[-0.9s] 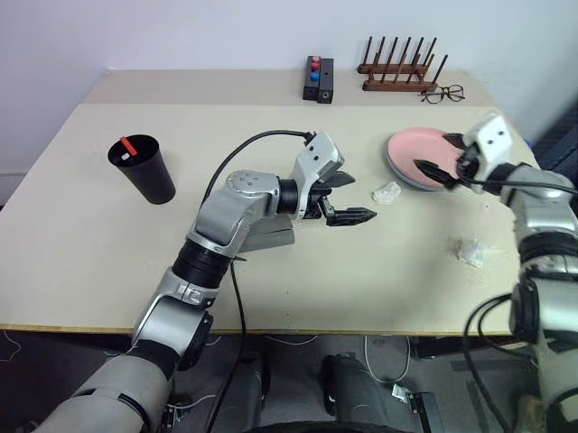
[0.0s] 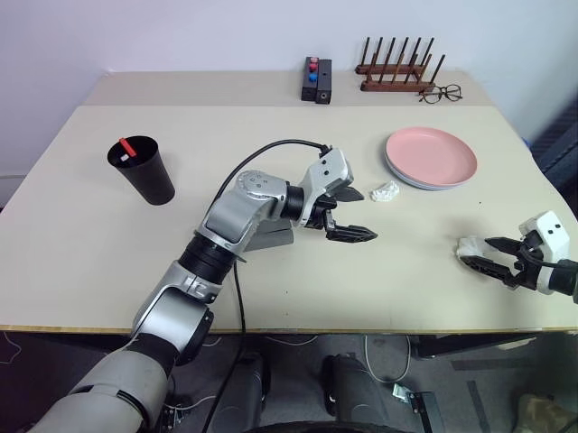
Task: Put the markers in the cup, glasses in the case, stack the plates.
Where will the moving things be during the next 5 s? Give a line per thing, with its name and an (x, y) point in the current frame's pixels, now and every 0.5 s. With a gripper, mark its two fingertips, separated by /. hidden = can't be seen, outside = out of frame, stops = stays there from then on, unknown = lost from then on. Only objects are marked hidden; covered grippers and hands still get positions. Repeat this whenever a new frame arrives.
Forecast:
crumpled white tissue ball: (472, 251) (468, 217) (445, 161) (429, 162) (424, 169) stops
oblong crumpled white tissue: (385, 192) (385, 192) (385, 192) (385, 192) (385, 192) (382, 192) (375, 189) (398, 153) (427, 147) (442, 157) (446, 159)
left gripper: (365, 198)/(377, 235) (361, 199)/(374, 238) (355, 180)/(375, 213) (336, 171)/(360, 202) (323, 172)/(348, 200) (315, 173)/(340, 199) (309, 170)/(335, 196) (311, 170)/(337, 195) (308, 170)/(334, 195) (293, 162)/(322, 188) (254, 170)/(284, 197)
right gripper: (485, 240)/(460, 257) (471, 221)/(463, 227) (447, 166)/(441, 170) (435, 148)/(414, 159) (416, 161)/(391, 177) (391, 183)/(373, 197) (381, 180)/(376, 183) (415, 135)/(410, 138) (440, 123)/(435, 124) (439, 145)/(422, 157) (451, 186)/(426, 213)

